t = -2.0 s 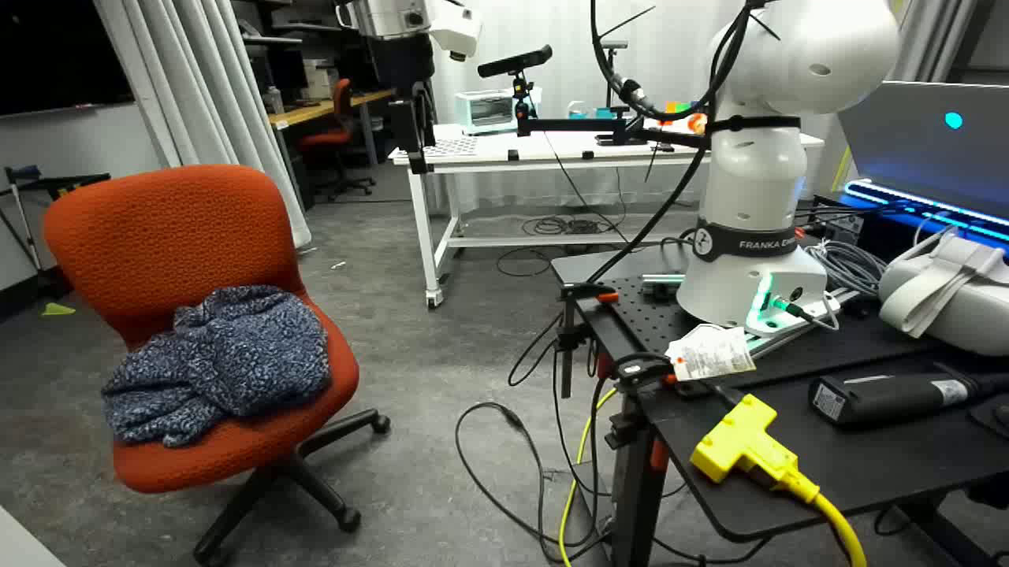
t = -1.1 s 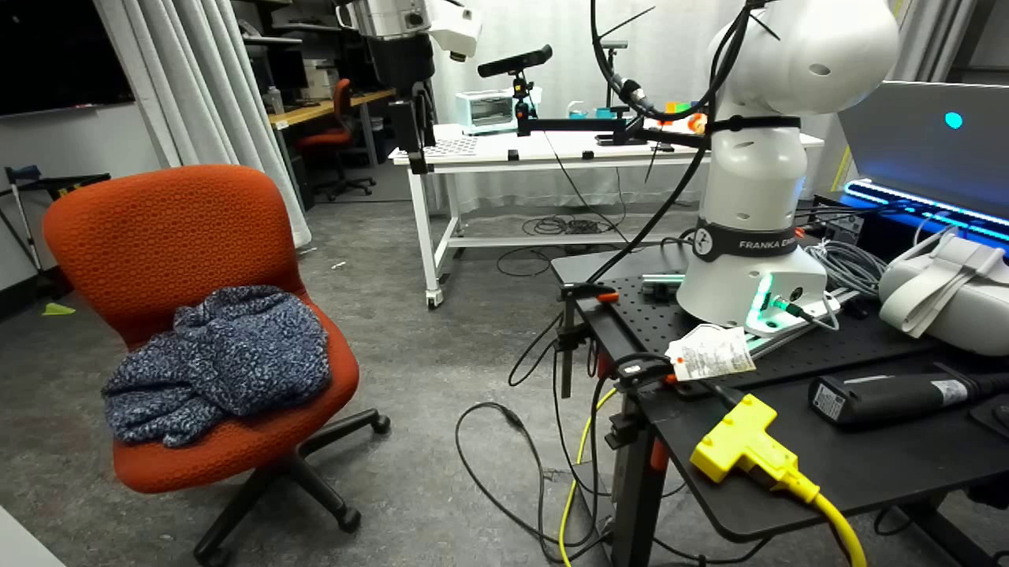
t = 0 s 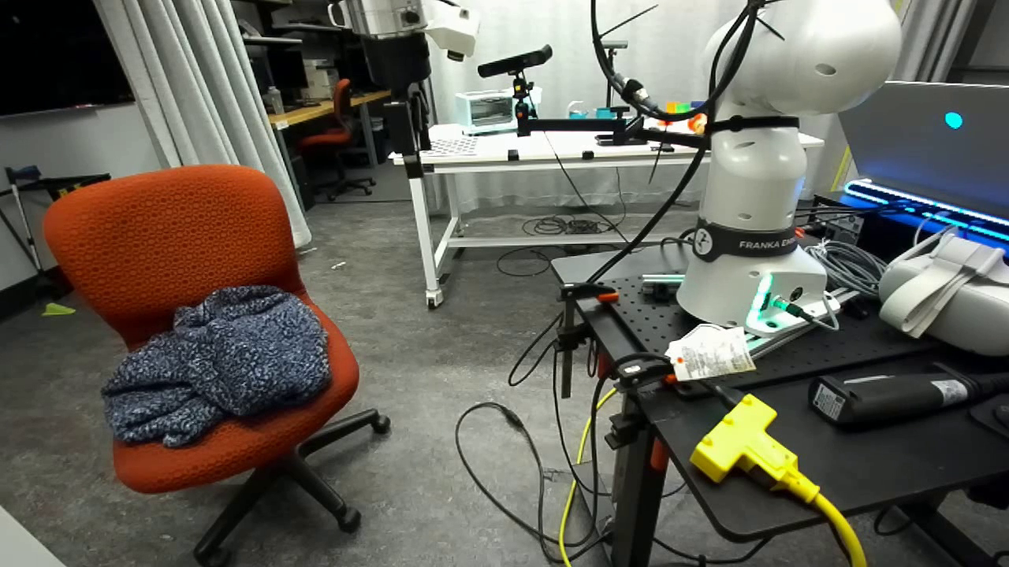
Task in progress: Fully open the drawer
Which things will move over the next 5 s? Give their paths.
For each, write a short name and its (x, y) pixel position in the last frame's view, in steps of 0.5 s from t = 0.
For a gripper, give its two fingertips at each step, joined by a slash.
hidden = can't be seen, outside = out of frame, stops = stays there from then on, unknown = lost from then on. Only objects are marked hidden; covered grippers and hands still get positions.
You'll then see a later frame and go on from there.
black two-finger gripper: (415, 176)/(424, 148) (377, 213)/(392, 183) (339, 250)/(359, 219) (311, 281)/(336, 249) (291, 335)/(321, 292) (240, 426)/(281, 362) (231, 480)/(274, 407) (258, 550)/(294, 481) (216, 565)/(275, 553) (189, 565)/(249, 565) outside

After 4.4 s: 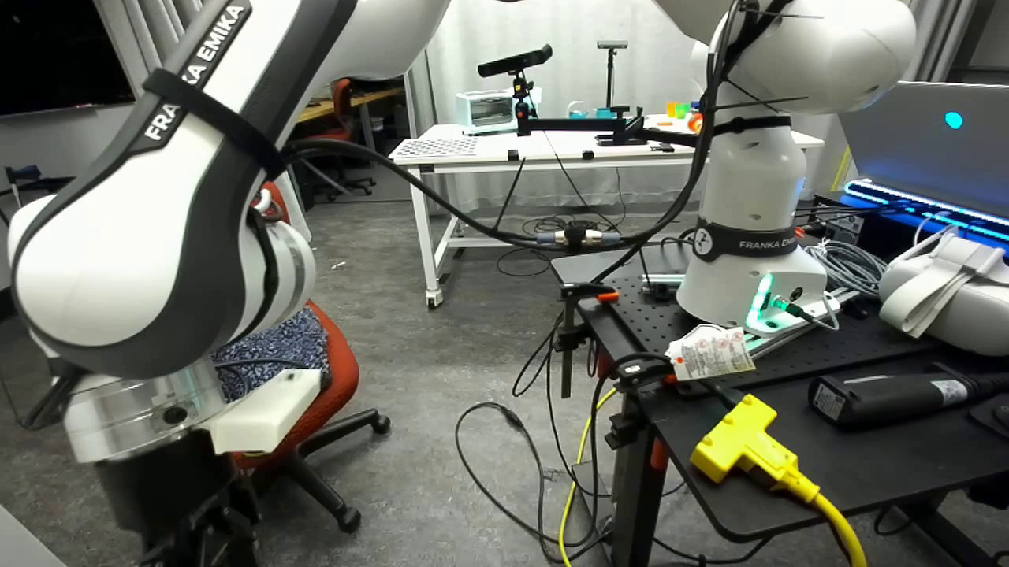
black two-finger gripper: (189, 565)/(249, 565) outside outside outside (221, 565)/(287, 543) (262, 535)/(317, 488) (283, 500)/(331, 440) (236, 421)/(289, 373) (123, 304)/(192, 282) (189, 382)/(227, 333) (259, 463)/(266, 394)

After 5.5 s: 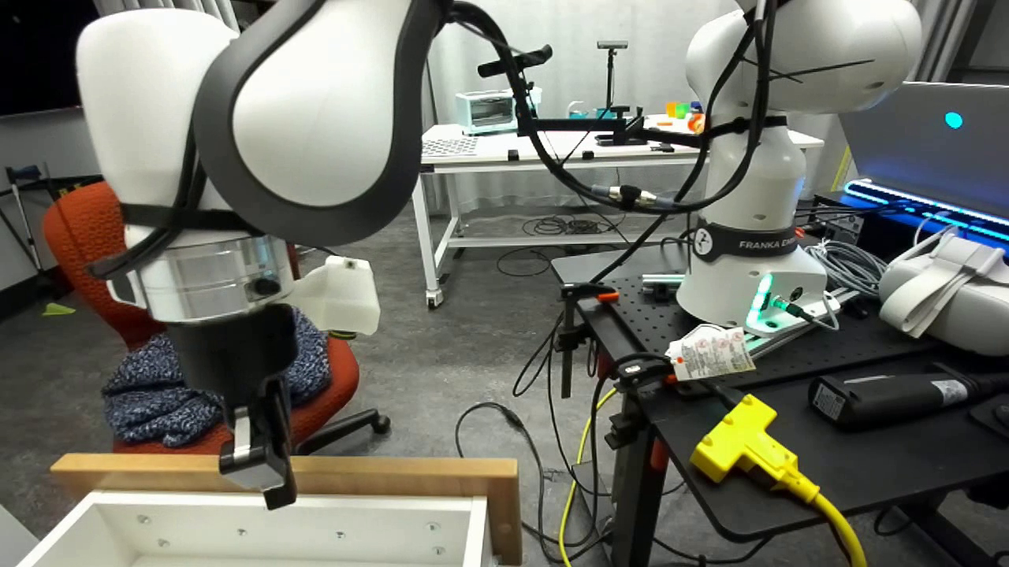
white drawer with wooden front: (279, 513) (288, 505) (304, 480) (315, 457) (318, 447) stops
black two-finger gripper: (281, 504)/(284, 444) (279, 473)/(276, 440) (320, 410)/(317, 388) (360, 352)/(357, 335) (385, 312)/(382, 298) (383, 262)/(380, 248) (345, 228)/(346, 210) (300, 213)/(310, 191) (265, 204)/(282, 189) (248, 195)/(272, 187) (242, 188)/(269, 181)

